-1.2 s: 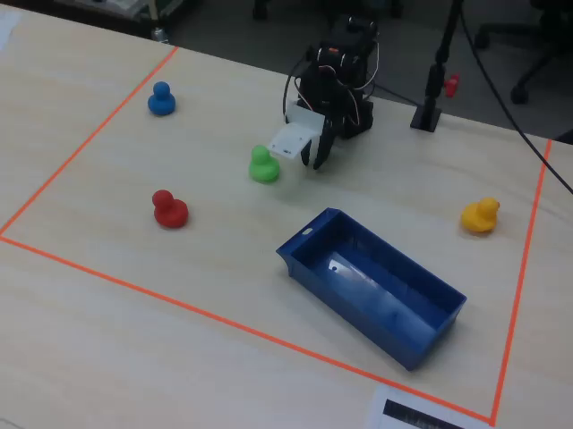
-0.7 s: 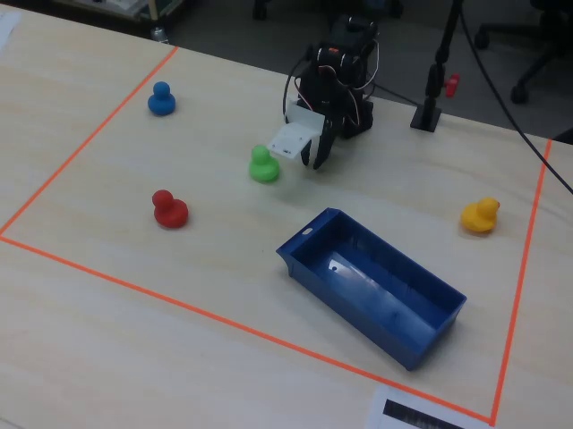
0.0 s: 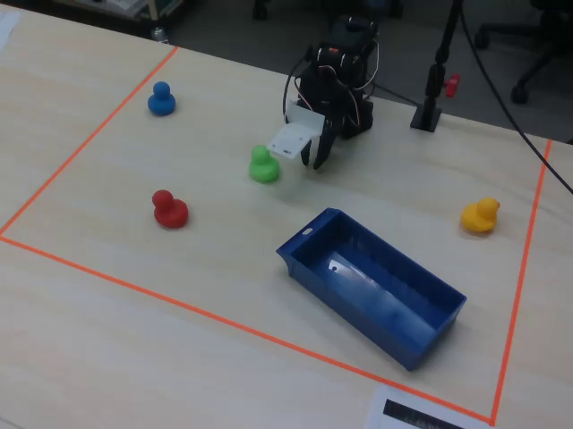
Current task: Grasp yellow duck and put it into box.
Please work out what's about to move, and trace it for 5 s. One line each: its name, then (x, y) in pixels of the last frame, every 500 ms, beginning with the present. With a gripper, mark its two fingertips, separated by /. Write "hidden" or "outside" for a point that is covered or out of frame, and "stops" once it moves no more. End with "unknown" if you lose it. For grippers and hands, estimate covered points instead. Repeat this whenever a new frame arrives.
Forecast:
yellow rubber duck: (480, 216) (480, 216) (480, 216) (480, 216) (480, 216) (480, 216) (480, 216) (478, 216) (476, 216) hidden (393, 207)
black robot gripper: (305, 165)/(315, 169) (309, 166)/(318, 169) (308, 160)/(324, 167) (333, 151)/(367, 160) (398, 160)/(452, 168) (440, 182)/(499, 189) (460, 189)/(518, 191) (460, 201)/(508, 204) (460, 213)/(497, 217) (439, 196)/(462, 203) (383, 201)/(408, 212)

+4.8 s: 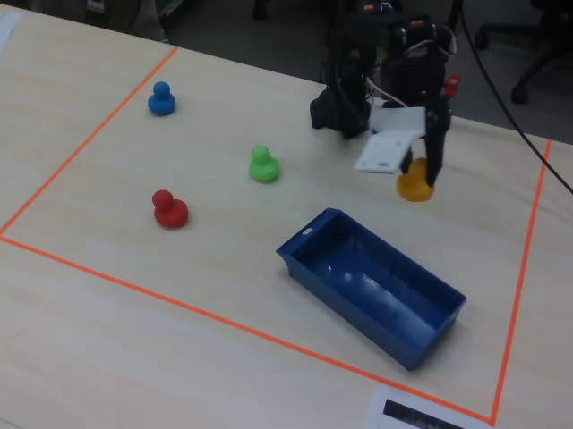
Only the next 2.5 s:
yellow rubber duck: (415, 181) (360, 245) (369, 262) (366, 269) stops
black robot gripper: (406, 175)/(431, 186) (349, 240)/(373, 251) (353, 195)/(392, 209) (332, 117)/(380, 129) (324, 143)/(353, 150) (317, 168)/(326, 171)

